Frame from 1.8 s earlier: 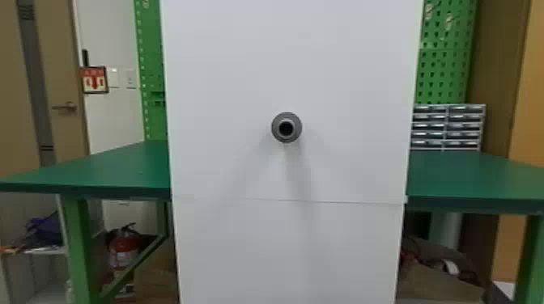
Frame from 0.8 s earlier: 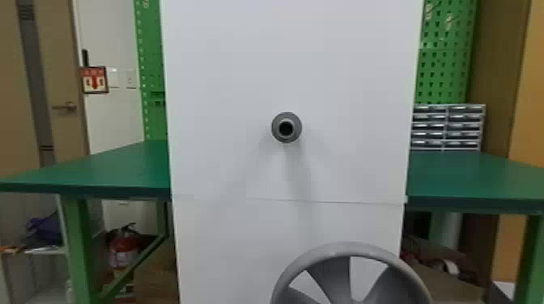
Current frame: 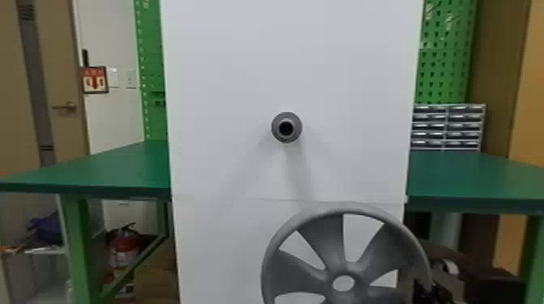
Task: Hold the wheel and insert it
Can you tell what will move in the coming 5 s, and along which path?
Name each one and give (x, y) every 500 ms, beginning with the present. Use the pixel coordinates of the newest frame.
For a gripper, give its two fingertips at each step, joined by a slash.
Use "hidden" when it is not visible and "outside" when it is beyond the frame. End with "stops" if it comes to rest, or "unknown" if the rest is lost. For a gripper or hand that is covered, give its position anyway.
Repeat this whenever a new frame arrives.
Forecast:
gray five-spoke wheel: (346, 284) (340, 264) (333, 244) (329, 239) (325, 235) (324, 233) (325, 231) (323, 215) (318, 193) (310, 179) (302, 171)
robot's left gripper: outside outside outside (165, 276)/(212, 286) (175, 242)/(222, 251) (182, 224)/(229, 234) (193, 205)/(241, 216) (191, 196)/(239, 207) (191, 199)/(239, 212) stops
robot's right gripper: (417, 280)/(423, 281) (414, 264)/(421, 264) (405, 243)/(411, 243) (399, 231)/(405, 231) (396, 231)/(403, 231) (398, 232)/(404, 232) (397, 229)/(403, 229) (397, 218)/(403, 218) (392, 190)/(398, 189) (385, 177)/(391, 177) (375, 169)/(381, 168)

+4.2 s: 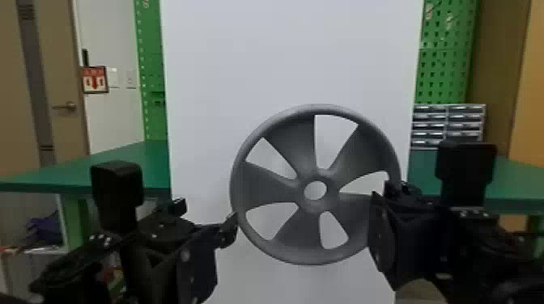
gray five-spoke wheel: (315, 184) (307, 176) (299, 167) (293, 154) (290, 138) (285, 124) (282, 120) (284, 122) (287, 120) stops
robot's left gripper: (191, 199)/(239, 212) (192, 200)/(241, 213) (192, 203)/(241, 217) (193, 205)/(241, 219) (194, 207)/(242, 222) (194, 209)/(242, 223) stops
robot's right gripper: (389, 185)/(395, 185) (382, 173)/(388, 173) (374, 165)/(380, 165) (367, 154)/(373, 153) (366, 136)/(372, 136) (361, 125)/(367, 125) (358, 122)/(363, 122) (359, 123)/(365, 123) stops

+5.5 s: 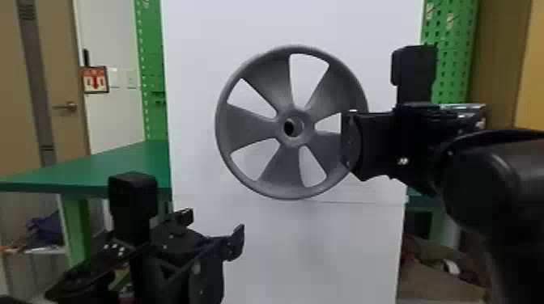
robot's left gripper: (198, 210)/(246, 225) (198, 209)/(246, 225) (199, 209)/(247, 225) (200, 209)/(247, 224) (200, 209)/(248, 224) (202, 209)/(250, 225) (204, 211)/(251, 227) (204, 212)/(252, 229) (210, 214)/(257, 231) stops
robot's right gripper: (361, 122)/(366, 122) (358, 123)/(363, 123) (355, 124)/(360, 124) (351, 124)/(356, 124) (349, 124)/(354, 124) (352, 125)/(357, 125) (342, 124)/(347, 123) (340, 130)/(345, 130) (354, 133)/(360, 132) (358, 140)/(364, 140) (343, 143)/(349, 142)

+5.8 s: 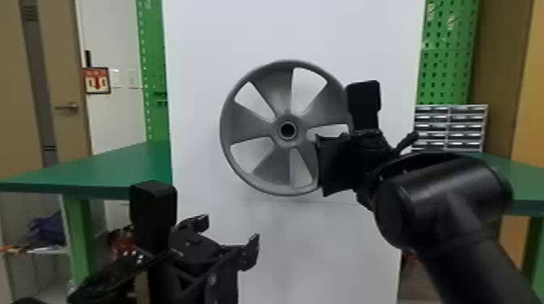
robot's left gripper: (214, 216)/(261, 234) (214, 217)/(261, 235) (213, 217)/(261, 235) (208, 218)/(255, 236) (198, 220)/(245, 236) (191, 213)/(239, 227) (188, 211)/(236, 225) (186, 212)/(234, 225) (183, 212)/(231, 226) (182, 213)/(231, 227) (175, 238)/(222, 252)
robot's right gripper: (350, 140)/(356, 139) (342, 141)/(360, 140) (331, 144)/(369, 141) (329, 144)/(369, 143) (333, 154)/(376, 154) (352, 179)/(396, 182) (353, 208)/(398, 211) (364, 239)/(410, 244) (381, 268)/(429, 274) (396, 281)/(446, 290) outside

